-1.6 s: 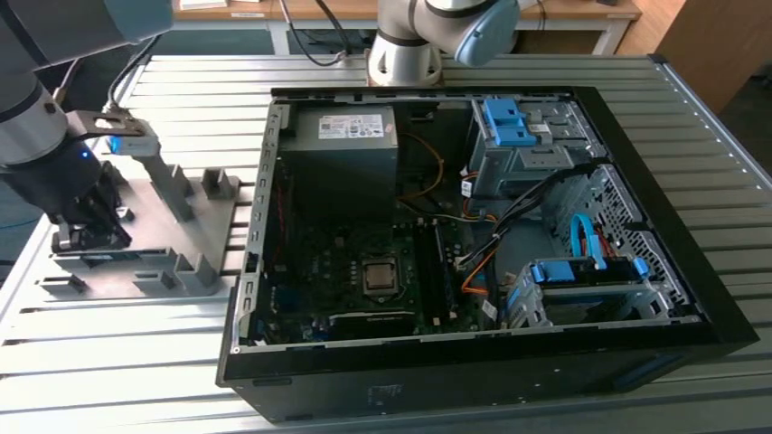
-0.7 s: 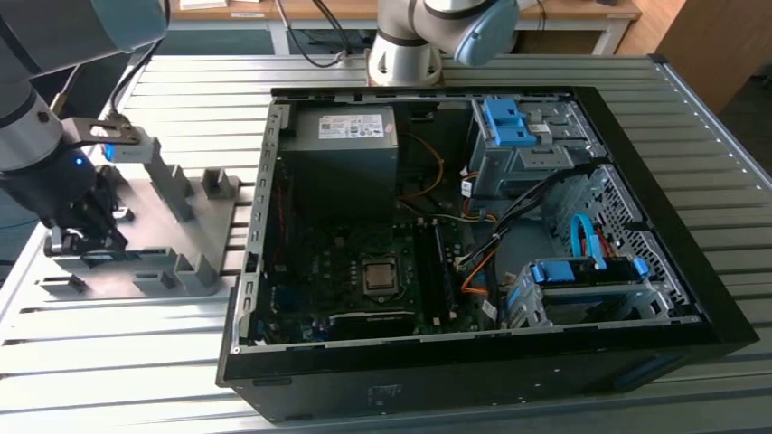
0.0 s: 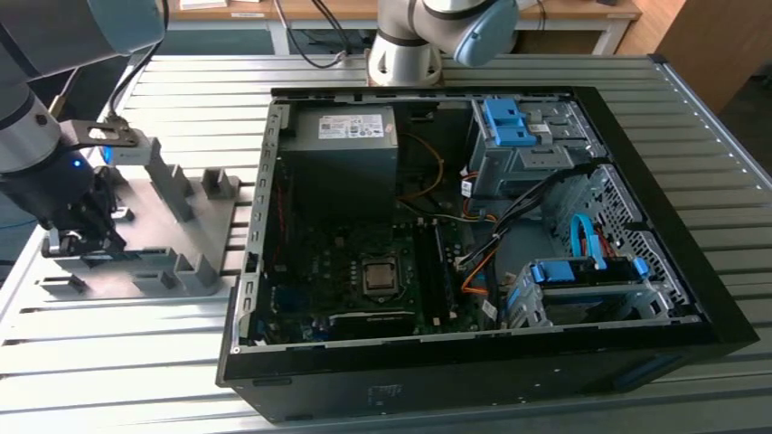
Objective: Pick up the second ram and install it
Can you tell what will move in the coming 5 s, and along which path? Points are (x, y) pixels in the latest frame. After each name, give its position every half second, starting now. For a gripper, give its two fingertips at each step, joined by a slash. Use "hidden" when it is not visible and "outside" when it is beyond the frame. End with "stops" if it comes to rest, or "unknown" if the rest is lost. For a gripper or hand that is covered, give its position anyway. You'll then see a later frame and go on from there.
gripper: (117, 250)/(117, 251) (117, 250)/(117, 251) (119, 246)/(116, 255) (120, 242)/(114, 259) (120, 240)/(113, 262) (121, 244)/(114, 267) (124, 249)/(117, 271) (125, 249)/(119, 271) (125, 250)/(119, 271) (123, 257)/(121, 264) (122, 259)/(122, 262)

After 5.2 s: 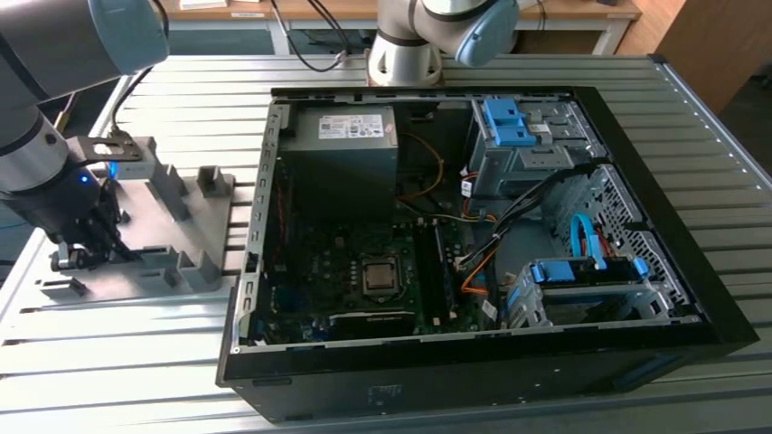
RAM stick: (115, 258) (115, 258) (113, 257) (107, 253) (99, 246) (92, 240) (86, 233) (80, 226) (74, 220) (70, 215) (66, 211)
gripper: (122, 259)/(122, 262) (122, 259)/(122, 262) (122, 259)/(122, 262) (119, 255)/(118, 258) (112, 248)/(112, 251) (106, 242)/(105, 244) (99, 234)/(98, 237) (94, 228)/(93, 231) (89, 222)/(88, 225) (85, 218)/(84, 221) (81, 214)/(80, 217)

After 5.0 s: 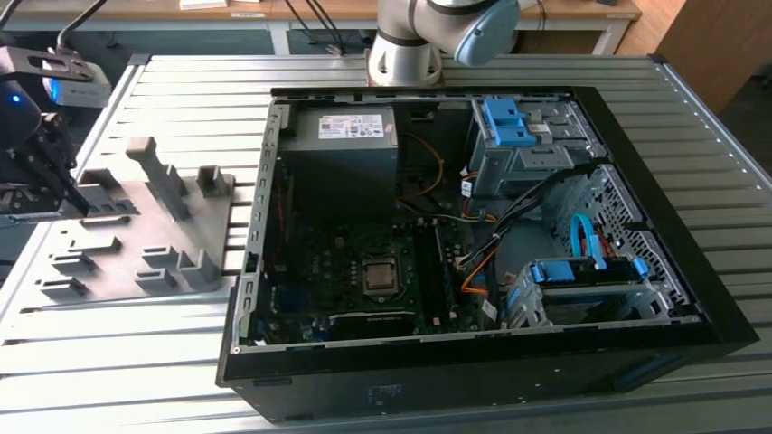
RAM stick: (66, 211) (62, 207) (58, 203) (53, 198) (48, 193) (43, 188) (37, 182) (31, 176) (26, 170) (21, 167) (17, 163)
gripper: (81, 214)/(80, 217) (77, 210)/(76, 213) (74, 206)/(73, 209) (70, 203)/(69, 205) (66, 198)/(65, 201) (61, 193)/(60, 196) (57, 188)/(55, 191) (48, 179)/(47, 182) (44, 174)/(42, 177) (40, 171)/(39, 174) (37, 167)/(36, 170)

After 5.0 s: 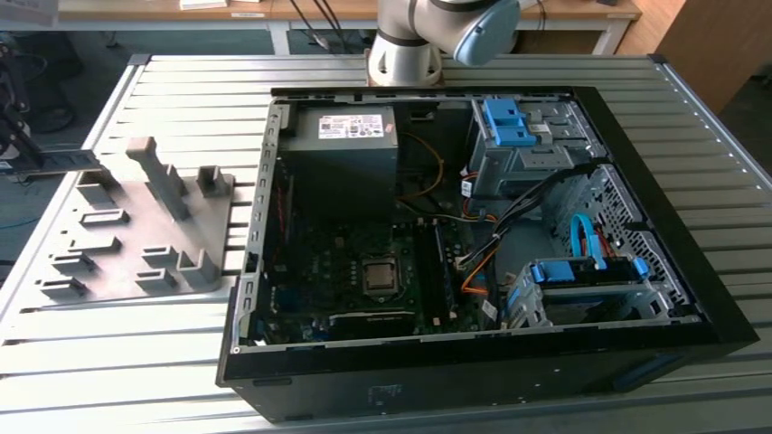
RAM stick: (17, 163) (14, 160) (11, 156) (7, 152) (5, 147) (3, 141) (2, 135) (1, 129) (1, 124) (4, 122) (7, 120)
gripper: (37, 167)/(36, 170) (34, 164)/(33, 167) (31, 161)/(30, 164) (27, 157)/(26, 160) (23, 153)/(22, 156) (18, 148)/(17, 151) (14, 143)/(12, 146) (9, 138)/(7, 141) (1, 129)/outside outside outside

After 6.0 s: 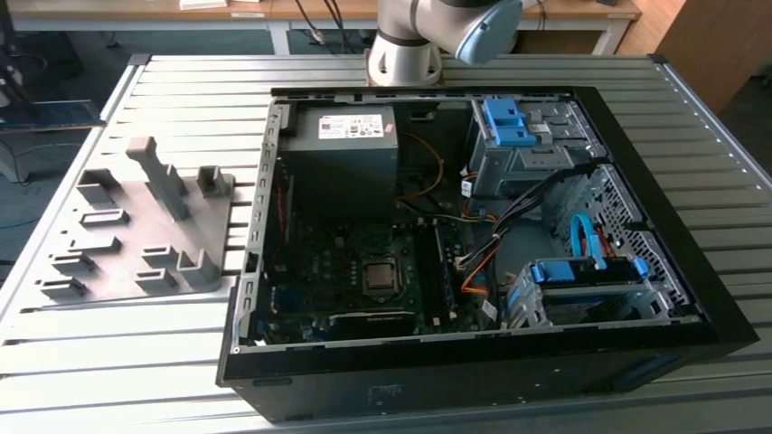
RAM stick: (13, 117) (42, 117) (64, 116) (84, 116) (103, 115) (121, 115) (139, 114) (158, 114) (175, 113) (192, 113) (209, 112)
gripper: (34, 123)/(33, 126) (60, 123)/(59, 126) (83, 122)/(82, 125) (104, 121)/(103, 124) (124, 121)/(123, 124) (140, 121)/(139, 123) (154, 120)/(153, 123) (171, 120)/(171, 123) (189, 119)/(189, 122) (207, 119)/(206, 122) (223, 118)/(223, 121)

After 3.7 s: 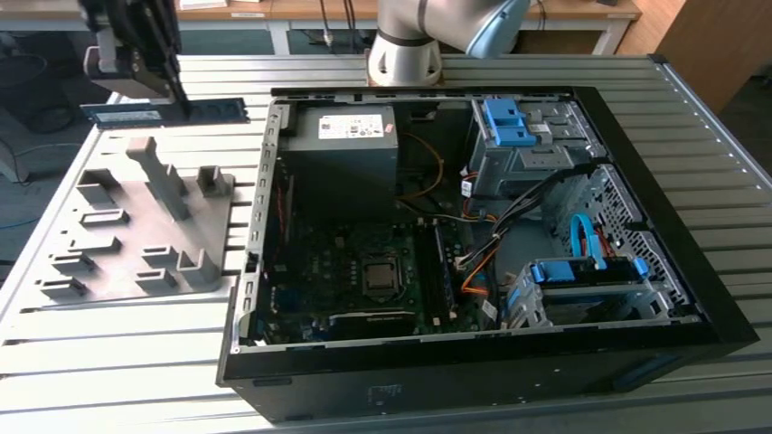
RAM stick: (165, 113) (182, 113) (199, 113) (216, 112) (233, 112) (250, 112) (267, 111) (285, 111) (302, 111) (318, 110) (336, 110)
gripper: (179, 119)/(178, 122) (196, 119)/(196, 122) (214, 119)/(213, 122) (230, 118)/(230, 121) (245, 118)/(245, 121) (261, 117)/(261, 120) (278, 117)/(277, 120) (295, 117)/(295, 120) (312, 116)/(312, 119) (328, 116)/(328, 119) (345, 115)/(345, 118)

